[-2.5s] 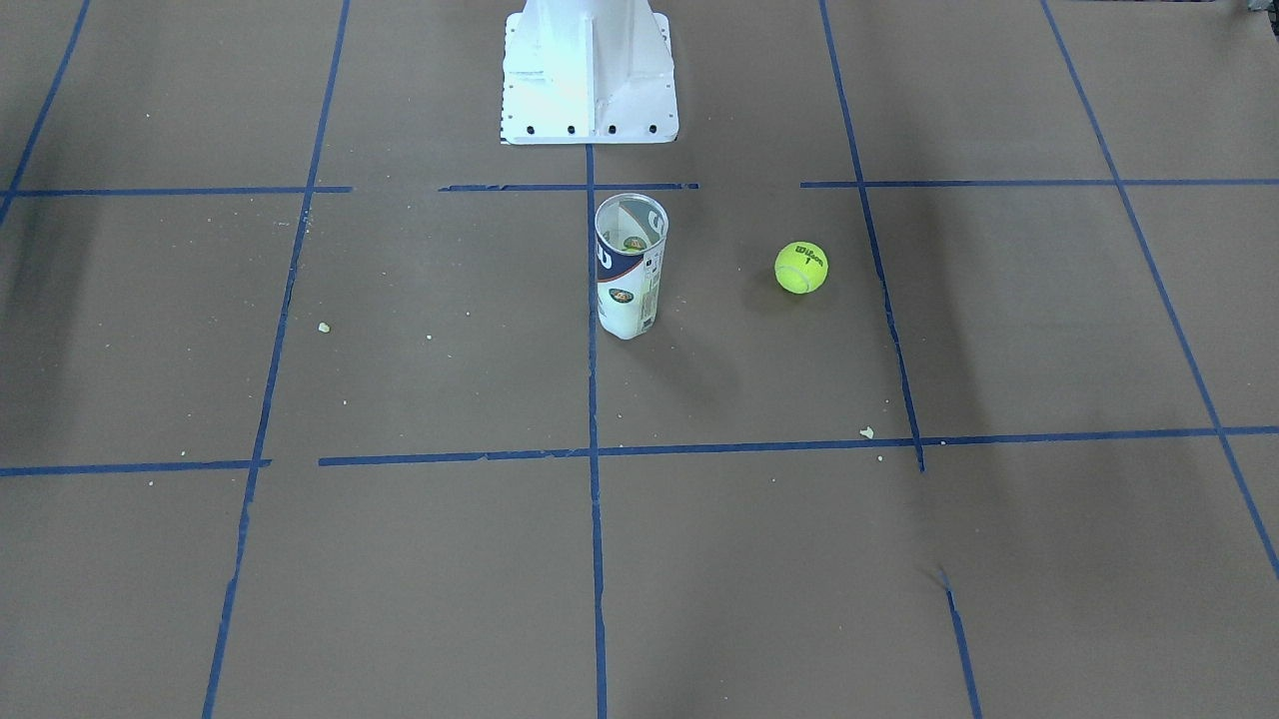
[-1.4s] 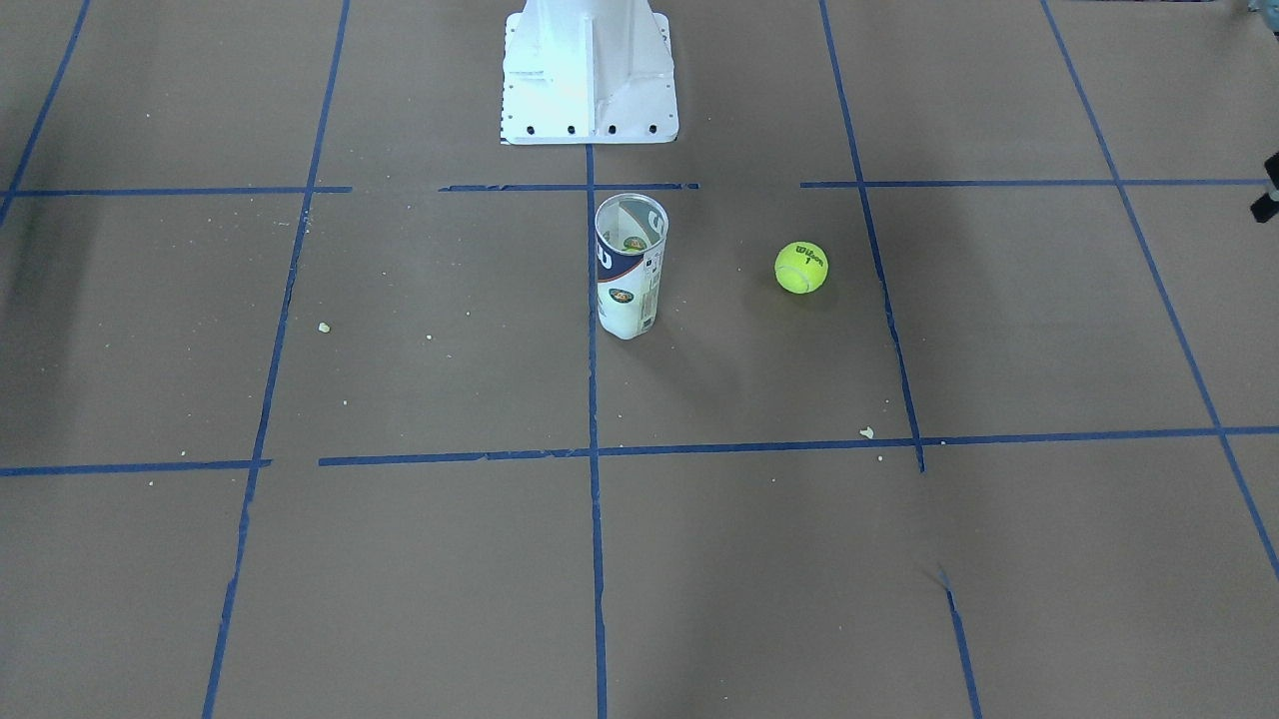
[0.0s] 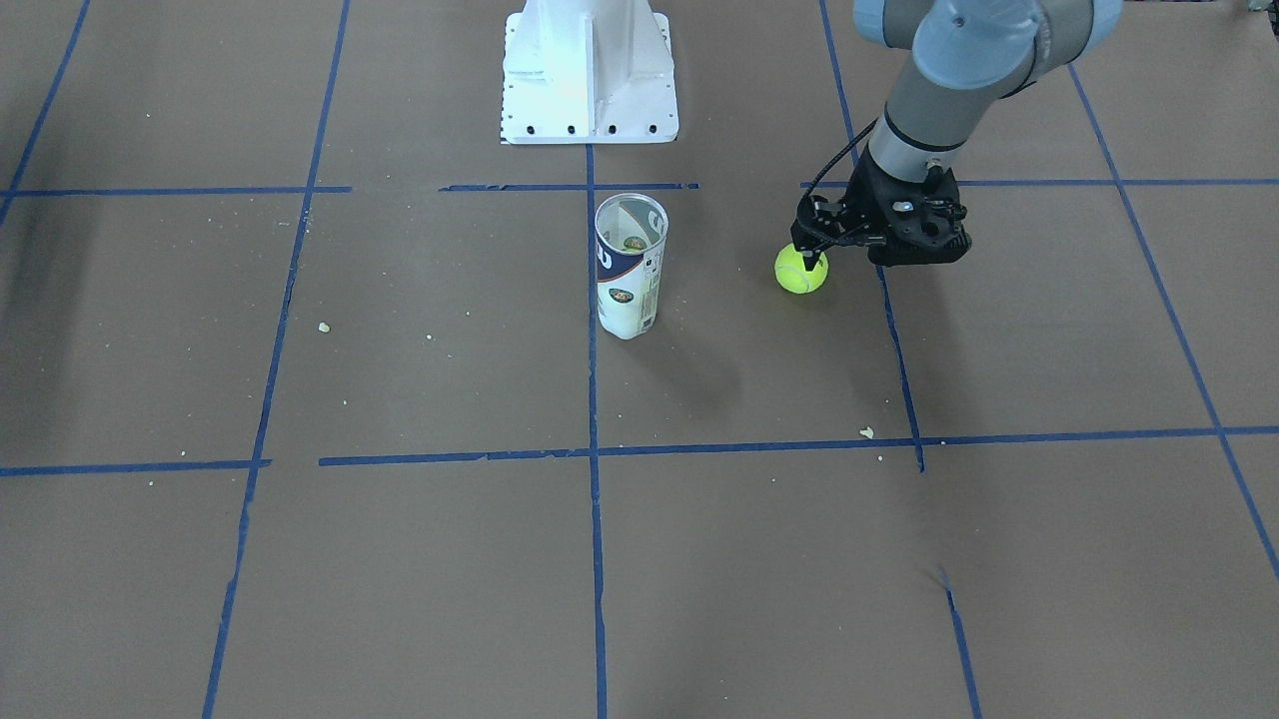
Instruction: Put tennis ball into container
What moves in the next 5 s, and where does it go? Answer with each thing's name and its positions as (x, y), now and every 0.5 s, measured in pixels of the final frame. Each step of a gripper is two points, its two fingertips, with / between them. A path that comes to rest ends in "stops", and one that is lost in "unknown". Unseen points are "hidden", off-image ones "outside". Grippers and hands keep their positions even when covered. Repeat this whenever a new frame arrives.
yellow tennis ball: (801, 268) (801, 268) (801, 268) (801, 268) (801, 268) (811, 254) (827, 233) (814, 209) (769, 182) (727, 166) (696, 182)
black robot gripper: (809, 268)/(893, 270) (783, 271)/(861, 271) (773, 279)/(846, 277) (773, 282)/(839, 280) (772, 280)/(832, 277) (782, 266)/(840, 261) (800, 244)/(858, 238) (787, 219)/(847, 213) (739, 192)/(803, 186) (695, 176)/(763, 170) (664, 192)/(731, 187)

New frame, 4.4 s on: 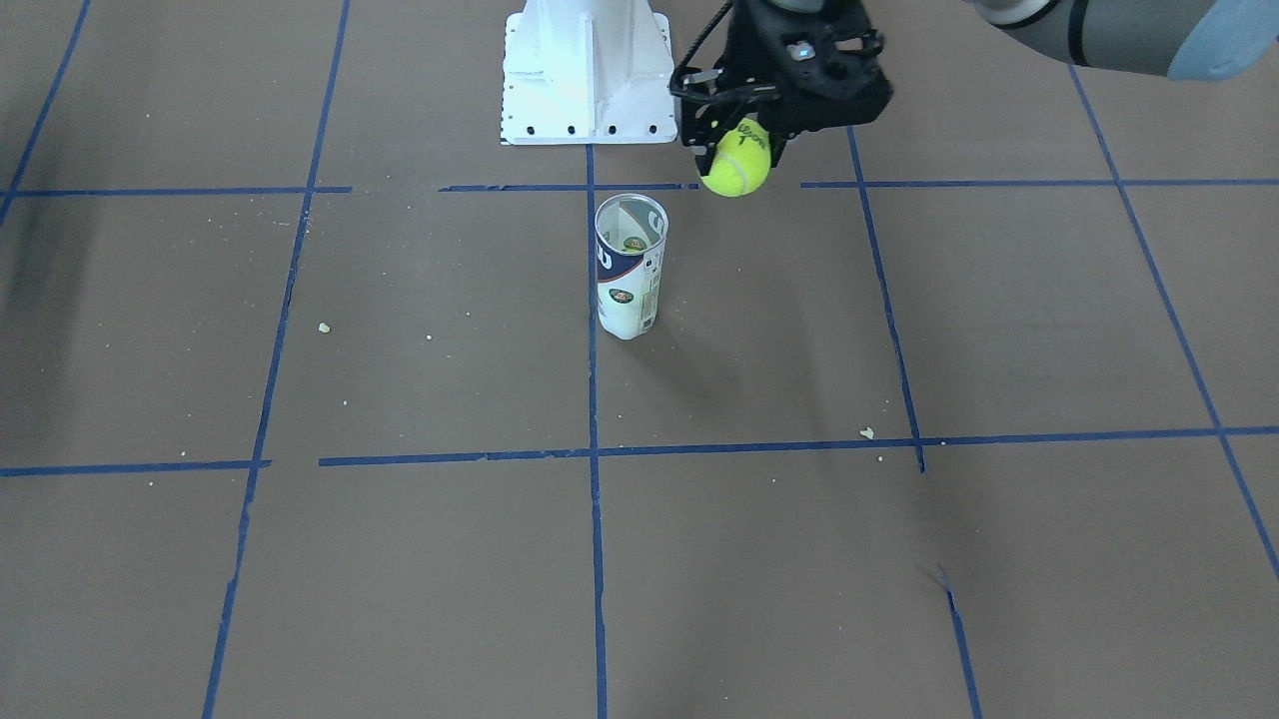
yellow tennis ball: (735, 162) (705, 178) (674, 194) (643, 210) (638, 221) (633, 232) stops
black robot gripper: (703, 172)/(771, 166) (673, 188)/(740, 182) (642, 204)/(709, 199) (611, 220)/(677, 216) (649, 220)/(726, 220) (686, 220)/(774, 225) (788, 229)/(876, 237) (1061, 264)/(1122, 270) (1235, 286)/(1277, 292) outside outside

